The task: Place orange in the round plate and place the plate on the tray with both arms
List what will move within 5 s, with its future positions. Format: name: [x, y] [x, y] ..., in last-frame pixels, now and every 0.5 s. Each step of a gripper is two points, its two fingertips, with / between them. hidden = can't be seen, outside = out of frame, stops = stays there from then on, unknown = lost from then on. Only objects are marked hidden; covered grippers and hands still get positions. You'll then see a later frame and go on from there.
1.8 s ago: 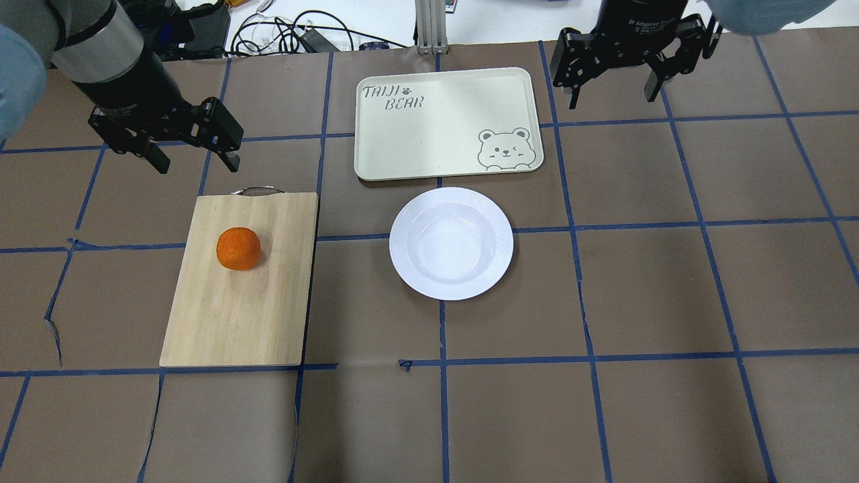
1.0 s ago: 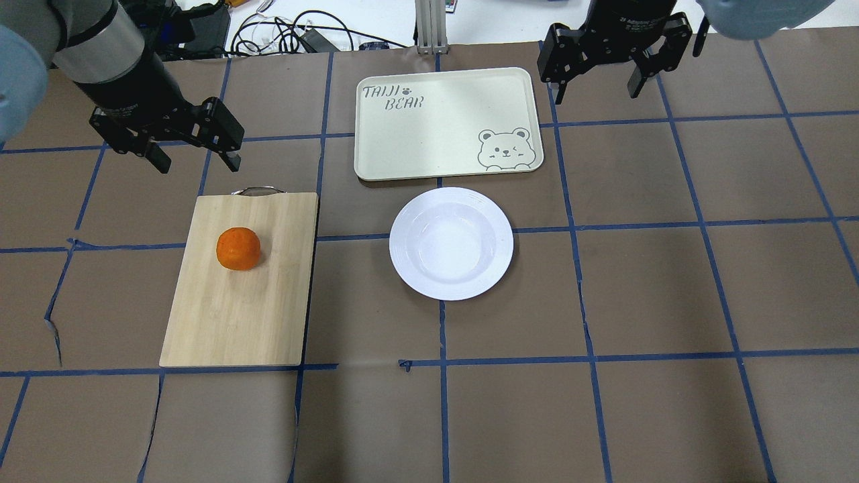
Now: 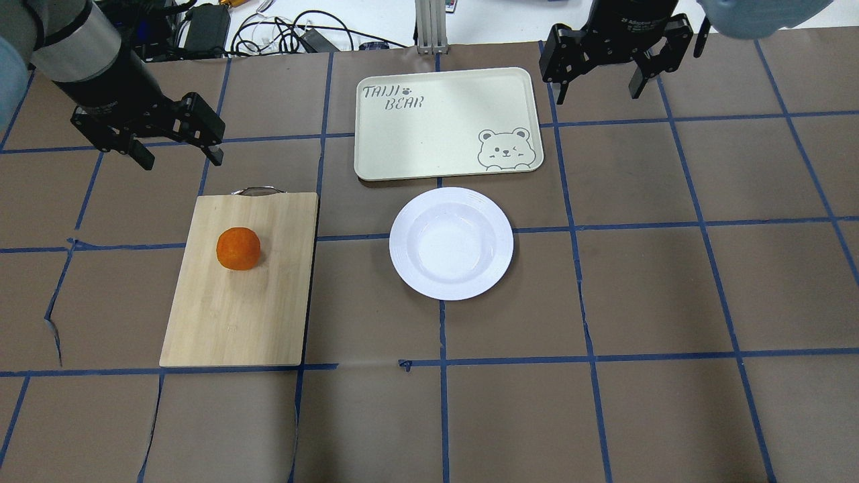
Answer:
orange: [239, 248] [239, 248] [239, 248] [239, 248] [239, 248] [239, 248] [239, 248] [235, 246] [249, 217] [292, 206] [349, 214]
robot's left gripper: [154, 165]/[218, 160] [157, 166]/[220, 160] [162, 174]/[225, 169] [180, 209]/[238, 203] [182, 213]/[237, 208] [200, 235]/[250, 231] [211, 249]/[259, 245] [220, 250]/[256, 246] [221, 224]/[258, 216] [294, 191]/[330, 181] [373, 205]/[409, 195]
robot's right gripper: [561, 99]/[629, 94] [562, 99]/[630, 95] [567, 99]/[636, 95] [570, 100]/[638, 96] [571, 100]/[639, 96] [573, 104]/[641, 101] [574, 111]/[641, 108] [572, 111]/[640, 108] [572, 111]/[640, 108] [573, 111]/[640, 108] [584, 101]/[651, 101]

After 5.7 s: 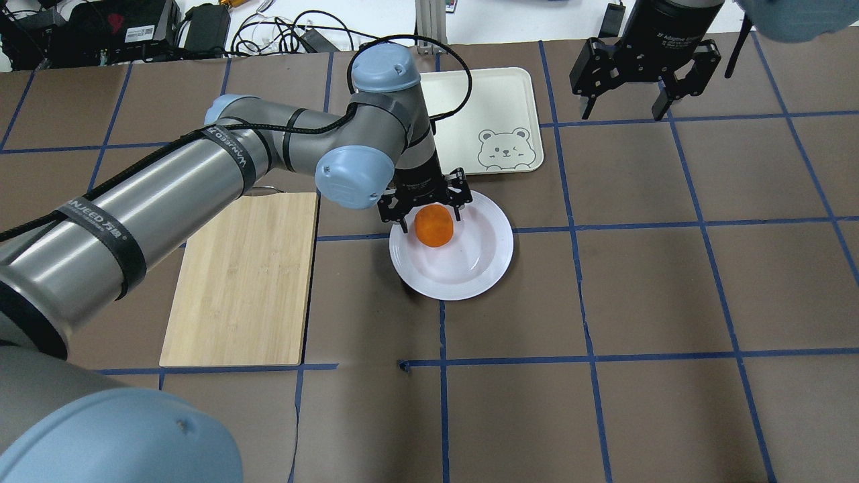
orange: [434, 225] [457, 222] [452, 232] [452, 237] [453, 234] [452, 236] [450, 237] [444, 236] [438, 226] [435, 186] [426, 114]
white round plate: [451, 243] [451, 243] [451, 243] [451, 243] [451, 243] [451, 243] [450, 243] [445, 243] [446, 229] [452, 186] [450, 121]
robot's left gripper: [410, 228]/[454, 218] [374, 197]/[424, 184] [268, 163]/[319, 148] [177, 150]/[233, 136] [168, 157]/[227, 143] [175, 156]/[236, 151] [211, 156]/[270, 154] [207, 178]/[269, 173] [196, 180]/[260, 176] stops
robot's right gripper: [586, 115]/[652, 116] [566, 115]/[627, 120] [518, 157]/[566, 167] [489, 211]/[529, 224] [477, 230]/[515, 243] [475, 236]/[513, 249] [475, 241]/[503, 251] [472, 247]/[489, 252] [485, 237]/[488, 238] [486, 196]/[489, 197] [481, 133]/[484, 134]

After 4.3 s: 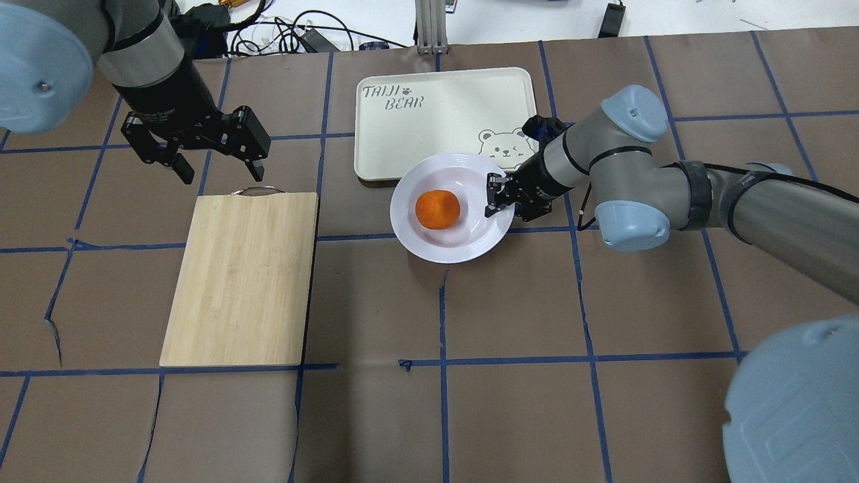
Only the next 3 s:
orange: [438, 209] [429, 137] [428, 93] [439, 93] [448, 103] stops
white round plate: [452, 207] [450, 141] [448, 105] [446, 112] stops
robot's right gripper: [488, 212]/[490, 213] [483, 154]/[486, 155] [478, 111]/[480, 113] [476, 124]/[486, 132] [485, 105]/[513, 122] [527, 95]/[578, 107] [570, 98]/[639, 98]

